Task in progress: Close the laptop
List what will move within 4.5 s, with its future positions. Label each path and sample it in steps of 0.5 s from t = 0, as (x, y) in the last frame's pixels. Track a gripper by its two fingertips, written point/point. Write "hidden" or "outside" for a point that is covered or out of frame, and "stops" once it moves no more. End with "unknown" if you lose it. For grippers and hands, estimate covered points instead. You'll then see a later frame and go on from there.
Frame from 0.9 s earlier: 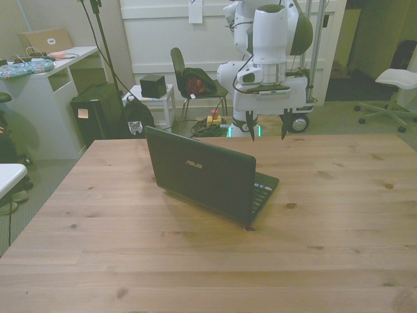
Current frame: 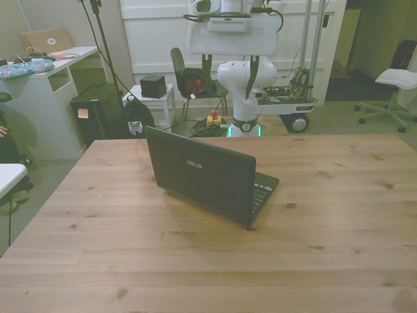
black ASUS laptop: (207, 177) (207, 177) (207, 177) (207, 177) (207, 177) (207, 177) (207, 177) (207, 177) (210, 175) (216, 172)
robot gripper: (209, 97)/(246, 99) (161, 112)/(192, 117) (118, 125)/(143, 133) (139, 161)/(172, 168) (155, 164)/(184, 172) (156, 161)/(182, 169) (160, 161)/(176, 166) (169, 160)/(175, 162) (188, 156)/(192, 157) (213, 152)/(217, 152)

